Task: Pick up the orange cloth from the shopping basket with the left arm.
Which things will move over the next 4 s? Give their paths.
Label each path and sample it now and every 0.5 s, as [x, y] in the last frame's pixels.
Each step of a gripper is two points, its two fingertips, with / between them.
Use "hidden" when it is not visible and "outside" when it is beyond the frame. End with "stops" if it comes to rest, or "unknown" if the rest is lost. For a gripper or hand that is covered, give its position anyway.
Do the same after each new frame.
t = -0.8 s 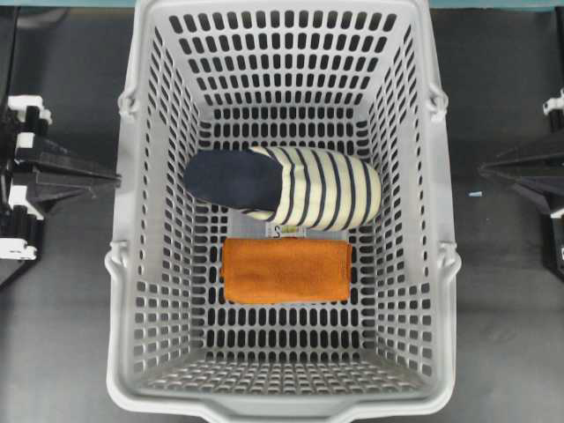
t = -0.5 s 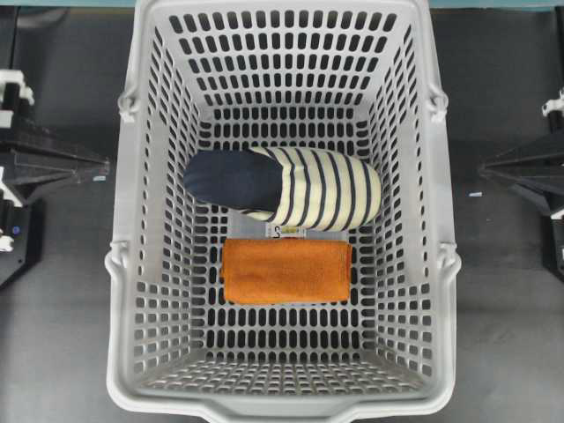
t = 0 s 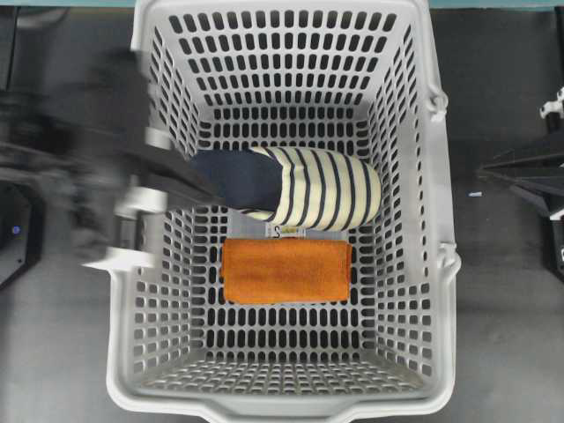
orange cloth: [286, 271] [286, 271] [286, 271] [286, 271] [285, 272] [283, 264] [283, 231] [283, 212] [282, 210]
robot's left gripper: [217, 187]/[216, 195] [298, 235]/[298, 241] [304, 216]/[303, 282] [308, 232]/[305, 300] [302, 240]/[300, 300] [299, 257]/[298, 274] [312, 220]/[311, 241] [302, 192]/[302, 217] [301, 189]/[301, 213]
robot's right gripper: [503, 178]/[501, 163] [509, 177]/[507, 163] [509, 179]/[507, 165] [508, 180]/[507, 166] [507, 181]/[506, 167] [507, 181]/[505, 167] [510, 179]/[509, 165] [519, 178]/[518, 163] [519, 178]/[518, 164]

